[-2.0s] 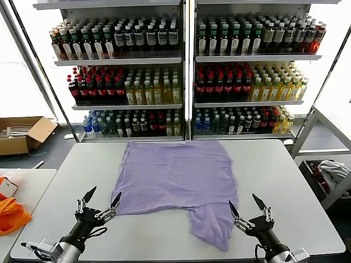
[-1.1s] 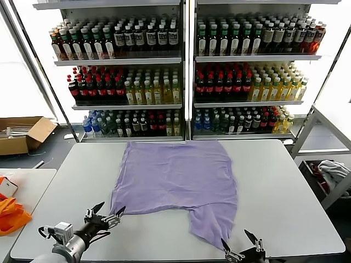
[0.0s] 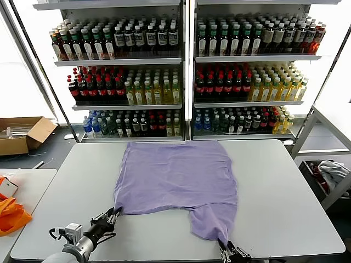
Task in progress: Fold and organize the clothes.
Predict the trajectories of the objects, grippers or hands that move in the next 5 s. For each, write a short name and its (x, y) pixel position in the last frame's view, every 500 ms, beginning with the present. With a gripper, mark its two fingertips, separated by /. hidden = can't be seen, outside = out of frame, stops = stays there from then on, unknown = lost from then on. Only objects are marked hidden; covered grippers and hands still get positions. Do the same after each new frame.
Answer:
purple T-shirt: (179, 182) (179, 182) (179, 190) (178, 193) (177, 186) (178, 177) (178, 177) (178, 177) (178, 177) (178, 179) (179, 183)
robot's left gripper: (119, 209)/(122, 210) (118, 209)/(119, 209) (113, 213)/(114, 213) (113, 216)/(114, 216) (116, 201)/(117, 201) (118, 186)/(119, 186) (110, 179)/(120, 180) (107, 191)/(126, 193) (108, 193)/(127, 195) (116, 198)/(123, 199) (115, 208)/(116, 208)
robot's right gripper: (220, 240)/(218, 241) (219, 236)/(217, 236) (221, 249)/(220, 249) (223, 225)/(221, 226) (225, 184)/(223, 184) (222, 166)/(220, 167) (230, 165)/(218, 169) (245, 184)/(224, 188) (238, 202)/(225, 204) (232, 206)/(230, 206) (232, 211)/(230, 212)

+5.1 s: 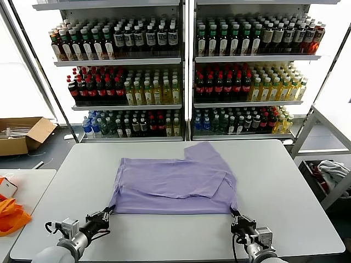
purple T-shirt: (179, 184) (174, 196) (173, 198) (173, 198) (173, 198) (173, 198) (173, 198) (172, 198) (170, 198) (169, 198) (170, 207)
robot's left gripper: (114, 211)/(116, 211) (106, 225)/(109, 226) (85, 211)/(101, 215) (87, 187)/(108, 192) (101, 172)/(119, 174) (107, 172)/(123, 173) (110, 175)/(123, 175) (120, 175)/(123, 176) (116, 168)/(117, 168) (114, 170)/(115, 170) (111, 194)/(112, 194)
robot's right gripper: (232, 213)/(230, 213) (232, 221)/(227, 222) (244, 209)/(226, 215) (242, 171)/(222, 177) (220, 150)/(203, 154) (212, 149)/(196, 152) (204, 153)/(196, 155) (200, 153)/(199, 153) (199, 143)/(198, 143) (210, 158)/(208, 158) (220, 186)/(219, 186)

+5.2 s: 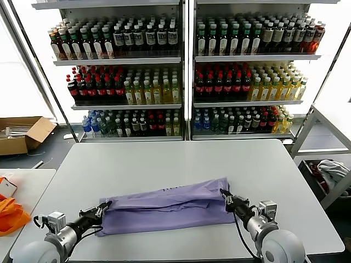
purple T-shirt: (170, 210) (170, 211) (169, 211) (169, 211) (167, 210) (155, 207) (133, 202) (111, 198) (120, 203) (124, 204) (123, 204)
robot's left gripper: (112, 201)/(113, 201) (98, 199)/(107, 201) (87, 207)/(109, 206) (97, 218)/(113, 215) (109, 218)/(112, 217) (81, 198)/(82, 198) (37, 174)/(38, 174) (80, 164)/(81, 164) (116, 179)/(118, 179) (136, 190)/(140, 190) (138, 193)/(153, 194)
robot's right gripper: (221, 195)/(219, 195) (236, 188)/(225, 190) (258, 179)/(235, 182) (265, 178)/(242, 181) (267, 177)/(244, 179) (269, 177)/(246, 179) (269, 177)/(245, 180) (270, 179)/(246, 181) (273, 181)/(248, 183) (270, 185)/(246, 186) (271, 186)/(247, 187)

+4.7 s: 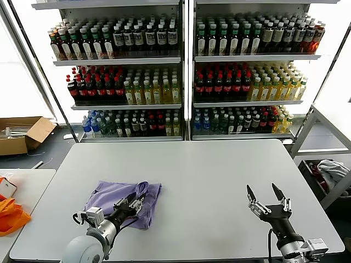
purple T-shirt: (123, 204) (123, 204) (124, 204) (125, 204) (125, 204) (119, 204) (76, 199) (42, 190) (76, 198) (122, 201) (138, 201)
robot's left gripper: (137, 192)/(146, 193) (127, 187)/(146, 188) (86, 180)/(105, 179) (84, 192)/(104, 191) (98, 198)/(110, 197) (99, 197)/(101, 197) (57, 185)/(59, 185) (23, 167)/(25, 167) (81, 184)/(83, 184) (149, 196)/(150, 196) (160, 180)/(170, 175)
robot's right gripper: (270, 186)/(246, 187) (271, 186)/(247, 187) (269, 187)/(245, 188) (268, 186)/(244, 188) (268, 186)/(244, 187) (267, 185)/(243, 186) (263, 182)/(240, 184) (265, 181)/(242, 183) (262, 182)/(239, 185) (253, 186)/(230, 190) (234, 193)/(212, 196)

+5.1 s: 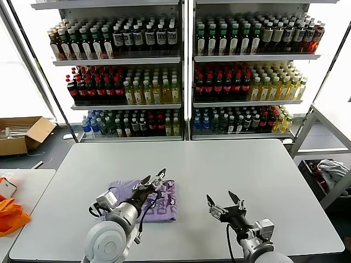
purple T-shirt: (140, 201) (143, 202) (145, 202) (152, 202) (164, 202) (175, 201) stops
robot's left gripper: (155, 177)/(167, 171) (125, 167)/(143, 161) (117, 171)/(136, 166) (116, 172)/(135, 168) (116, 173)/(135, 168) (113, 175)/(133, 170) (109, 180)/(129, 174) (109, 177)/(128, 172) (102, 176)/(121, 170) (92, 171)/(112, 165) (86, 168)/(107, 164)
robot's right gripper: (228, 194)/(207, 197) (190, 198)/(170, 201) (175, 203)/(165, 205) (186, 202)/(184, 203) (214, 196)/(205, 198) (210, 188)/(189, 193) (200, 199)/(179, 203) (182, 185)/(161, 190) (174, 186)/(154, 191) (200, 174)/(178, 179) (234, 179)/(210, 184)

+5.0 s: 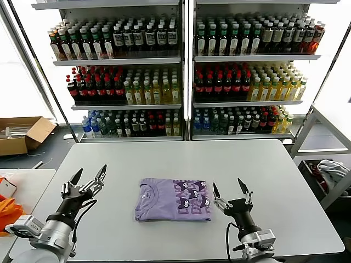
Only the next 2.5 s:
robot's left gripper: (86, 168)/(107, 164) (73, 171)/(96, 168) (70, 172)/(94, 170) (67, 171)/(91, 169) (65, 171)/(89, 169) (58, 172)/(84, 172)
robot's right gripper: (234, 179)/(210, 184) (252, 185)/(227, 188) (255, 186)/(230, 189) (258, 186)/(232, 189) (257, 187)/(232, 191) (262, 190)/(236, 195)

